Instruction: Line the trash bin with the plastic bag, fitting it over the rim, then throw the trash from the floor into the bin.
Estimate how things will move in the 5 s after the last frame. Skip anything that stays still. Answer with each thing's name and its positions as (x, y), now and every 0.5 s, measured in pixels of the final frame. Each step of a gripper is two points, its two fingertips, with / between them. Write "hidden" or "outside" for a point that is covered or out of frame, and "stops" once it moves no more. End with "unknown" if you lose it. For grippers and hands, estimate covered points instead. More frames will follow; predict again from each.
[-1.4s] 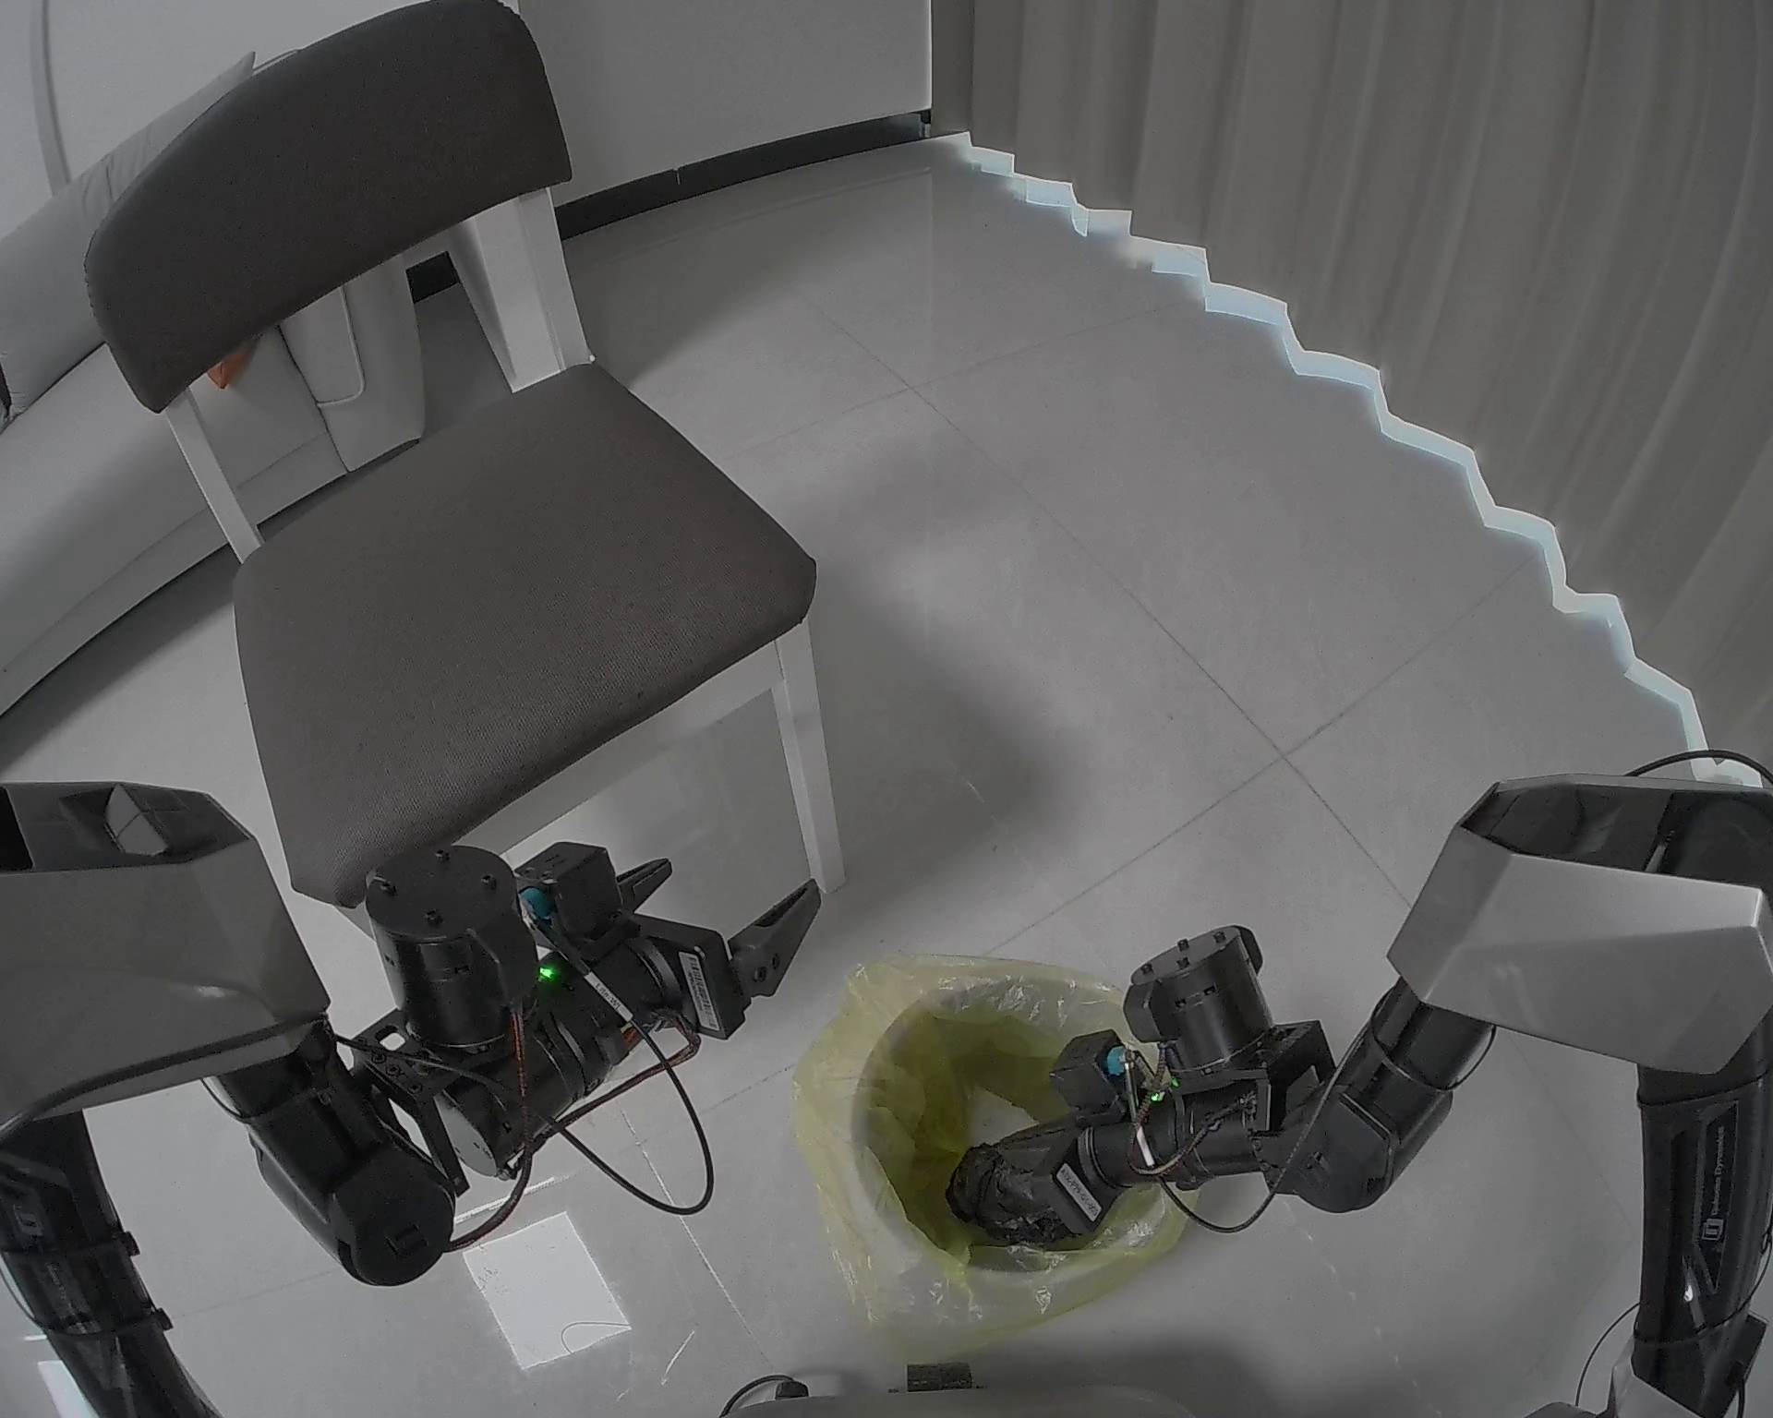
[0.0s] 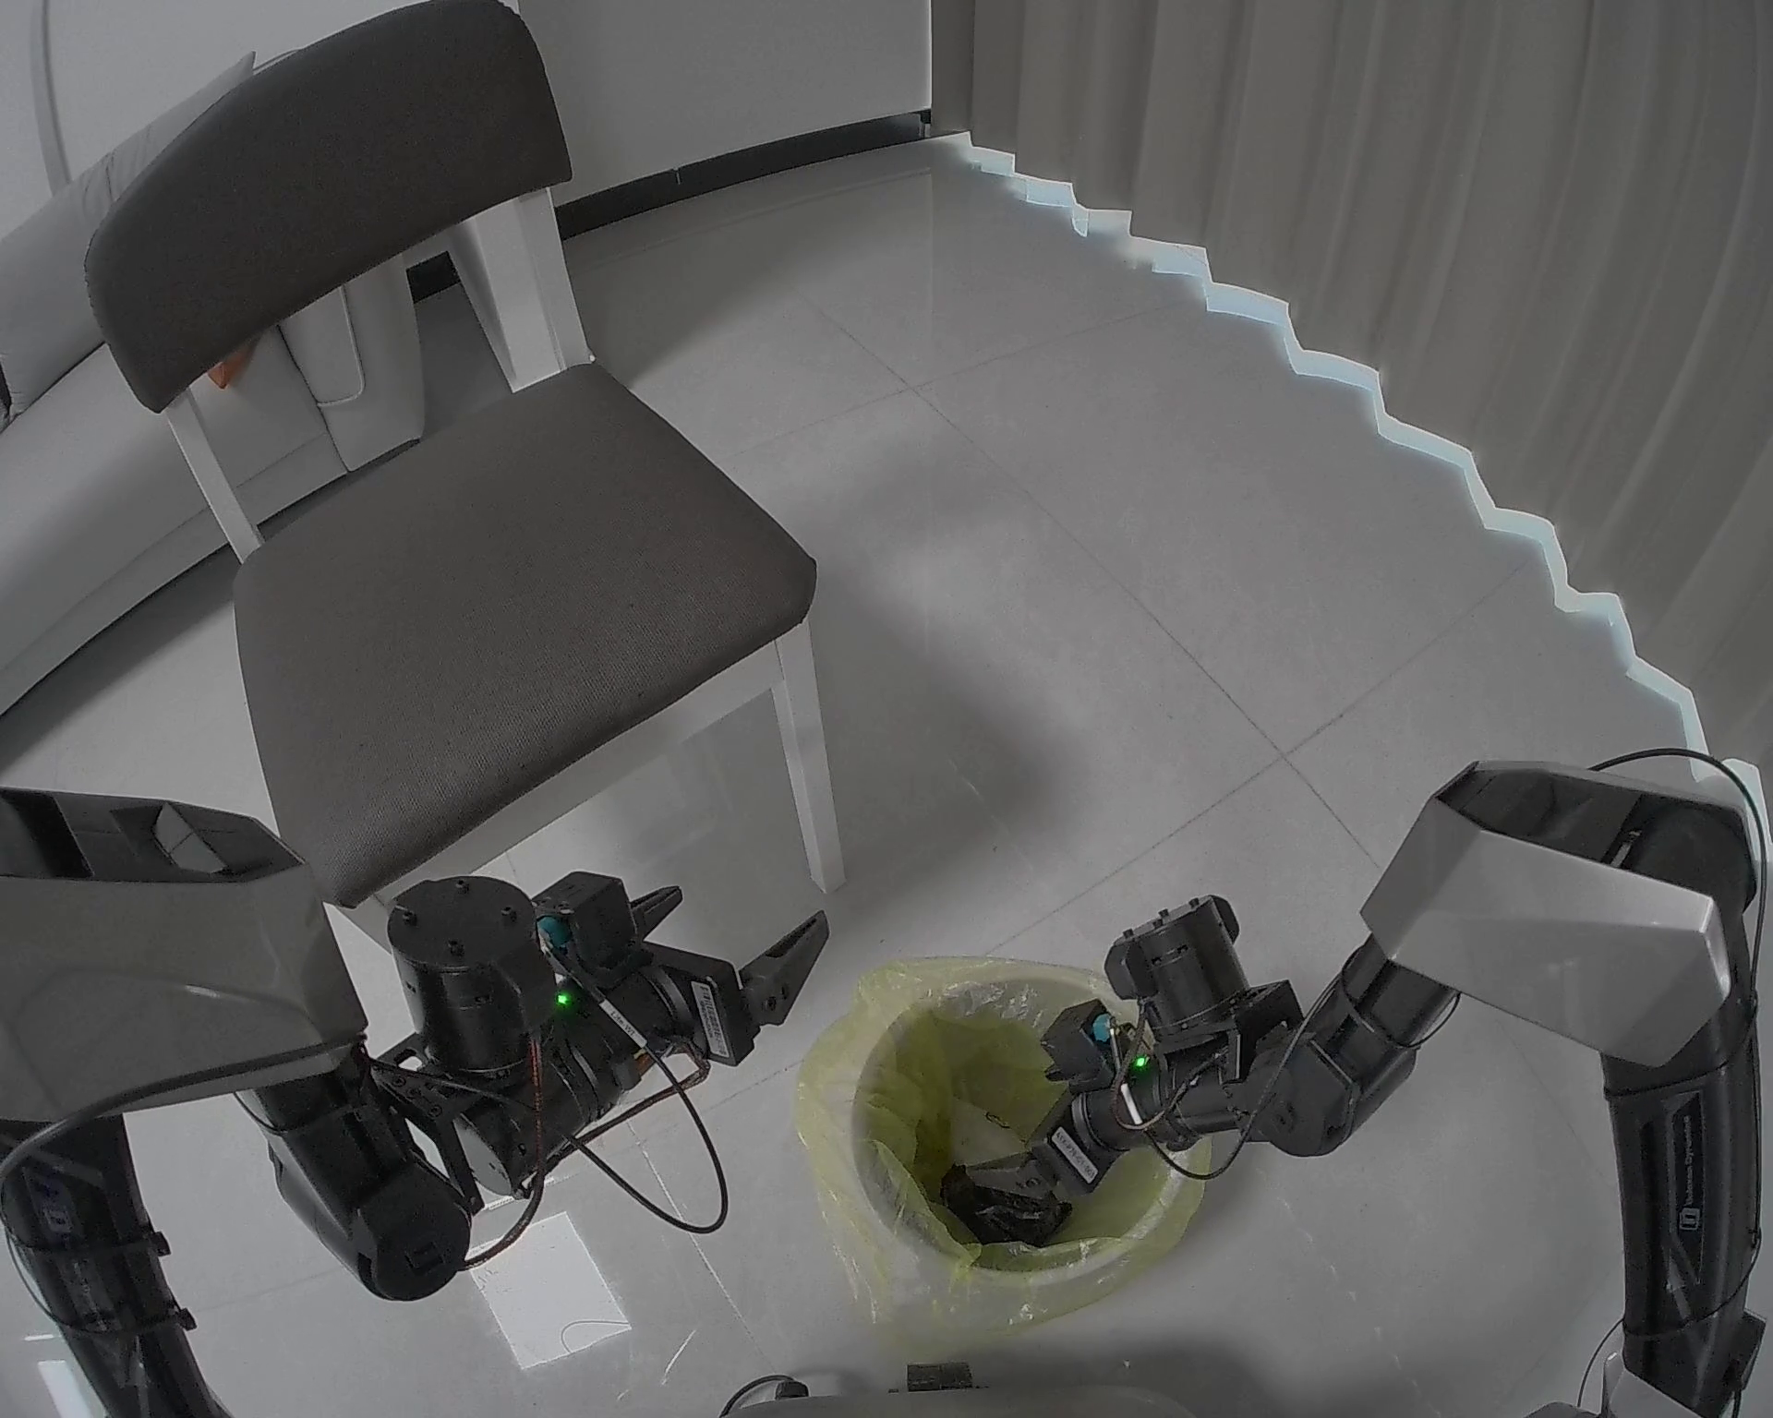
robot's left gripper: (682, 900)/(821, 931) (722, 954)/(847, 995) (743, 960)/(860, 1000) (767, 954)/(878, 995) (768, 938)/(878, 976) (688, 864)/(806, 892) (625, 802)/(749, 821) (590, 763)/(717, 776) (570, 762)/(706, 782) (440, 775)/(588, 811) (141, 853)/(250, 905)
robot's right gripper: (974, 1168)/(1050, 1077) (1124, 1062)/(1211, 973) (1249, 985)/(1340, 901) (1260, 977)/(1350, 893) (1251, 1018)/(1337, 933) (1240, 1084)/(1316, 1001) (1185, 1095)/(1256, 1017) (1190, 1081)/(1260, 1007) (1296, 922)/(1377, 847) (1427, 774)/(1526, 700) (1671, 901)/(1740, 819)

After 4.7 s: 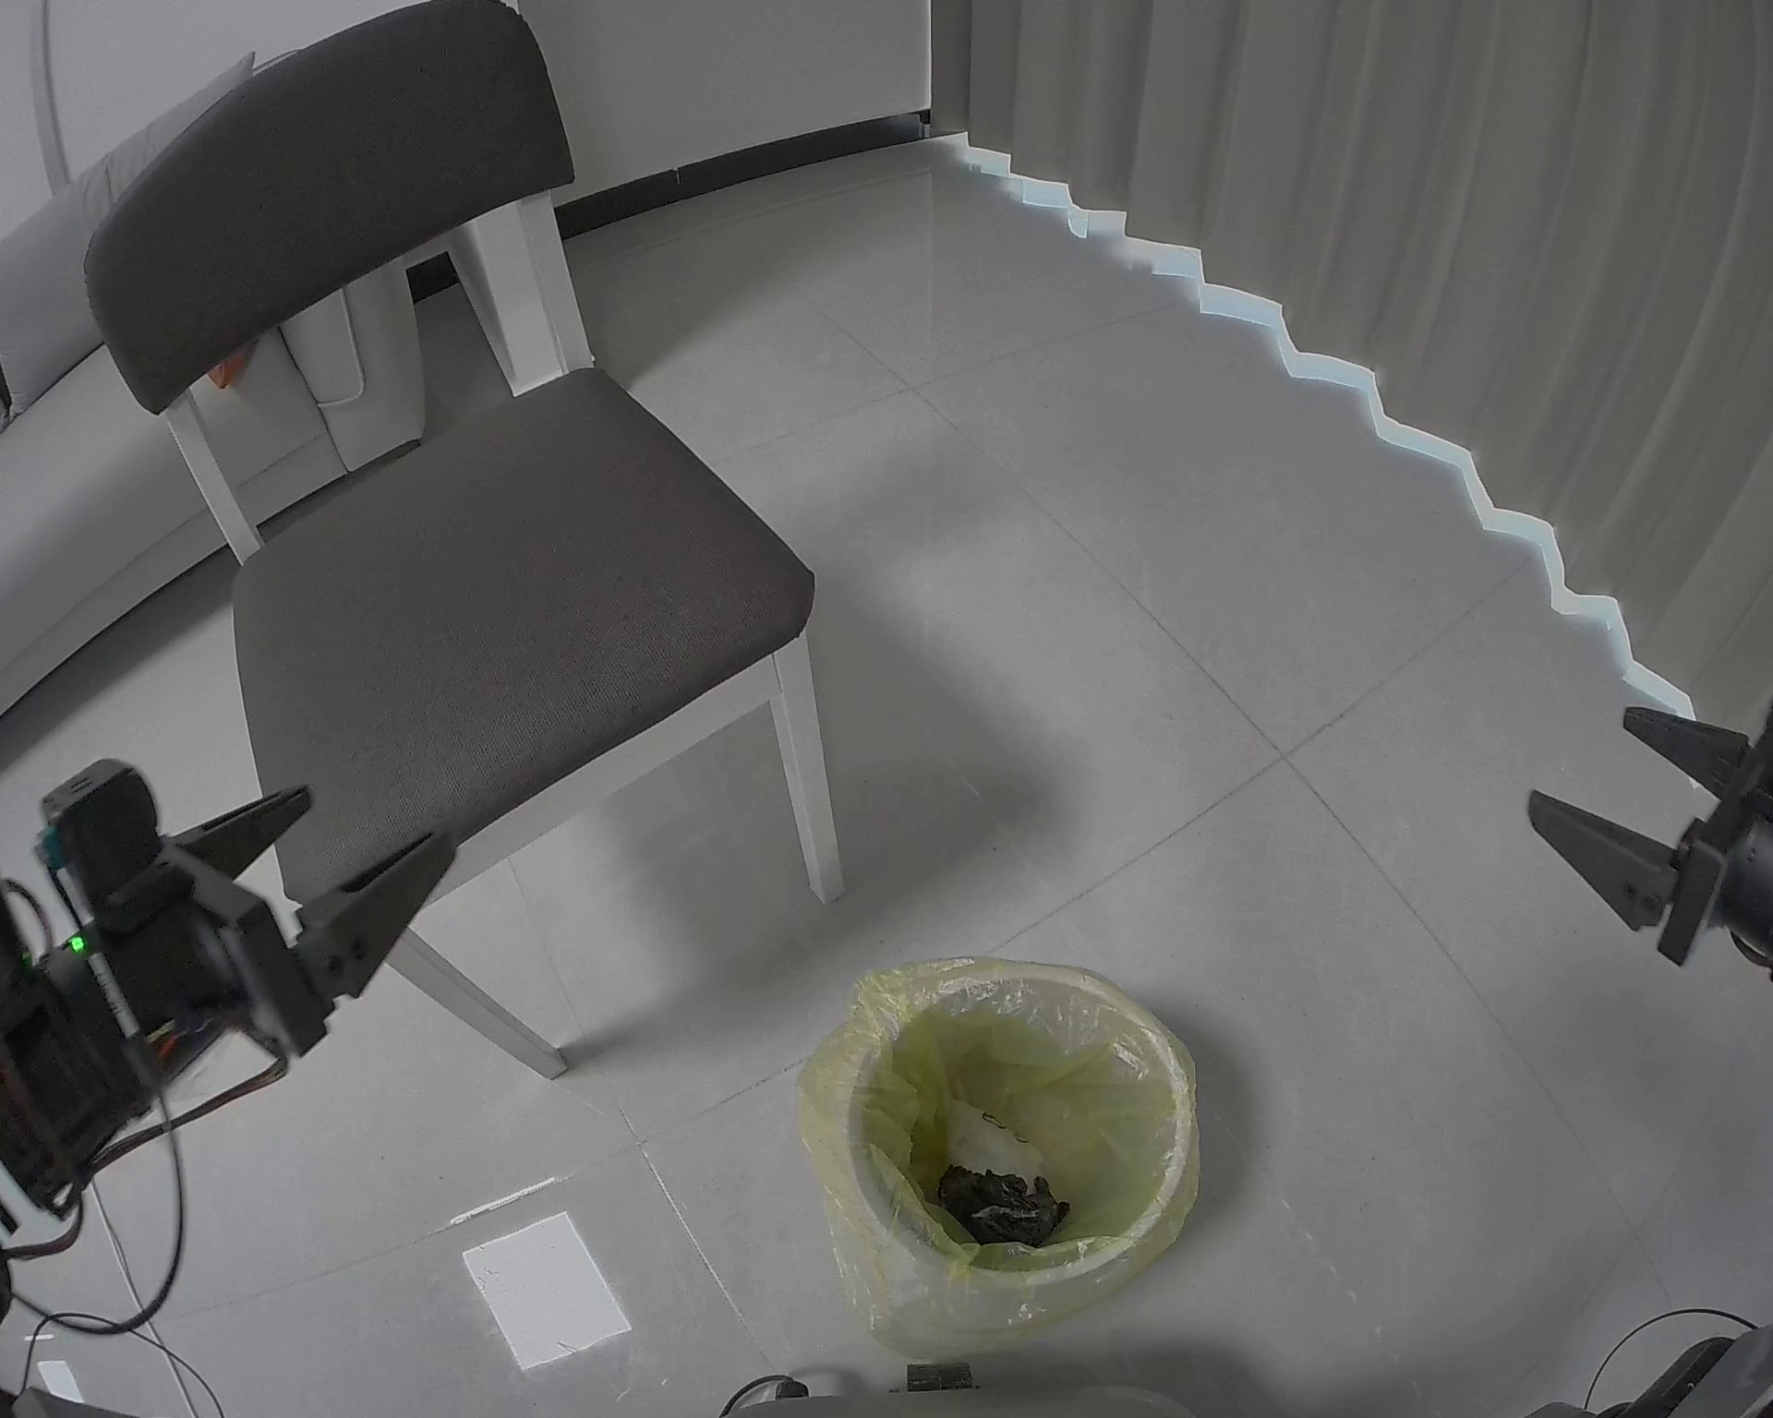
robot's left gripper: (315, 803)/(455, 848) (37, 933)/(115, 992) (74, 1141)/(182, 1205) (71, 1178)/(187, 1214) (93, 1191)/(217, 1240) (91, 1190)/(215, 1239) (89, 1190)/(212, 1237) (88, 1190)/(212, 1236) (91, 1191)/(215, 1238) (91, 1189)/(219, 1241) (99, 1188)/(228, 1260)
robot's right gripper: (1535, 794)/(1626, 719) (1744, 1062)/outside (1696, 1208)/(1771, 1113) (1683, 1181)/(1771, 1105) (1695, 1164)/outside (1675, 1188)/(1754, 1128) (1683, 1178)/outside (1678, 1181)/(1768, 1125) stops

